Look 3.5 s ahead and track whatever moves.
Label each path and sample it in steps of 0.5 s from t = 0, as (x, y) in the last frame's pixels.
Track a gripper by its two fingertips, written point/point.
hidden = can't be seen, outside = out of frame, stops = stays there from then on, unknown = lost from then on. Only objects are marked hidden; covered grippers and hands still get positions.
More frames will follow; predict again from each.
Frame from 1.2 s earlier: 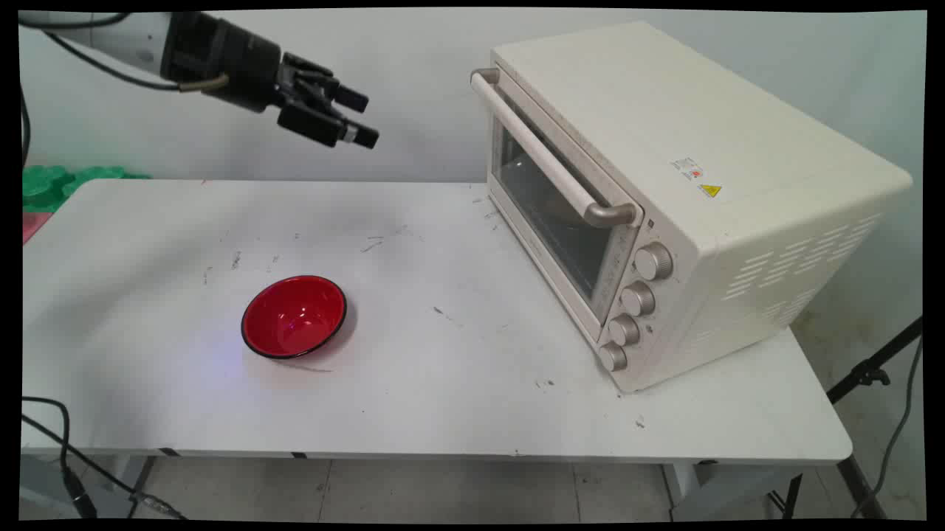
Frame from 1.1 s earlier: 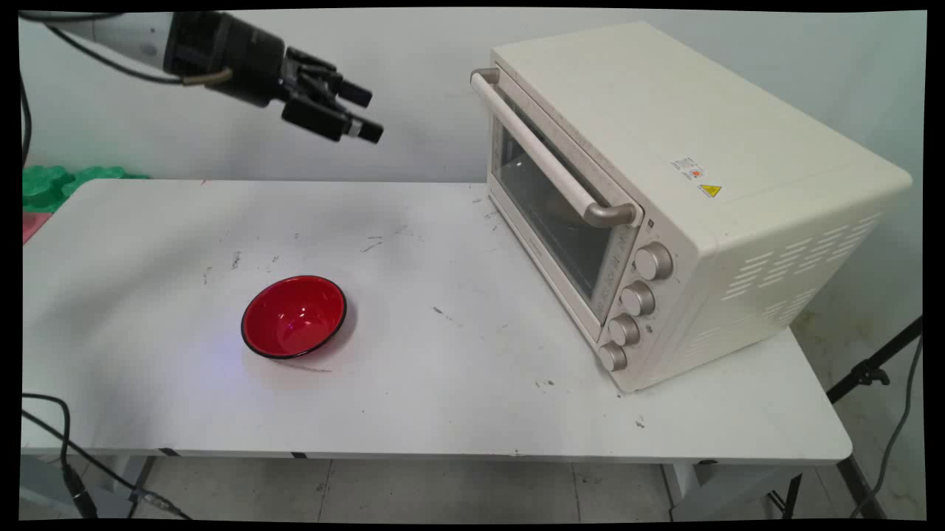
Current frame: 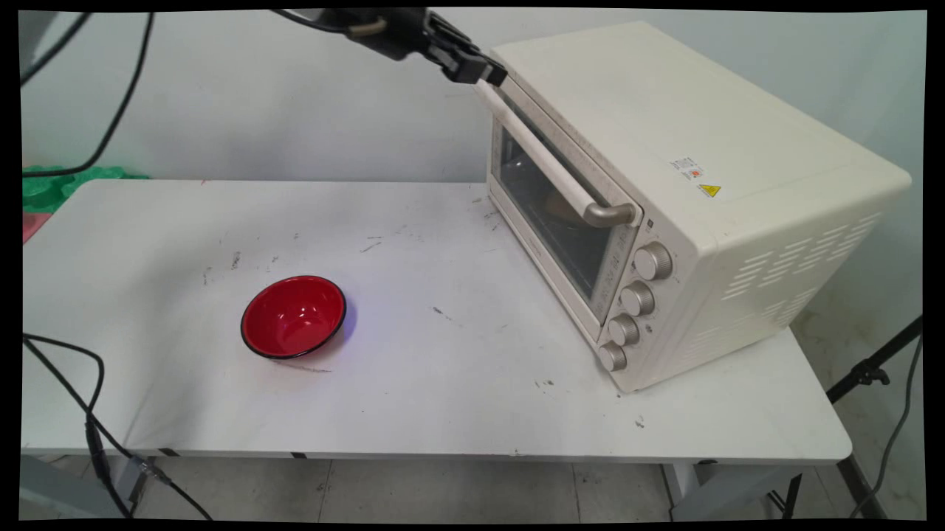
toaster oven glass door with handle: (552, 195) (552, 195) (552, 195) (547, 197) (535, 203) (518, 213) (501, 225) (493, 232)
black robot gripper: (501, 78)/(495, 69) (526, 102)/(518, 94) (537, 123)/(530, 115) (533, 136)/(527, 128) (509, 150)/(503, 142) (478, 167)/(474, 159) (445, 185)/(441, 178) (427, 195)/(422, 187)

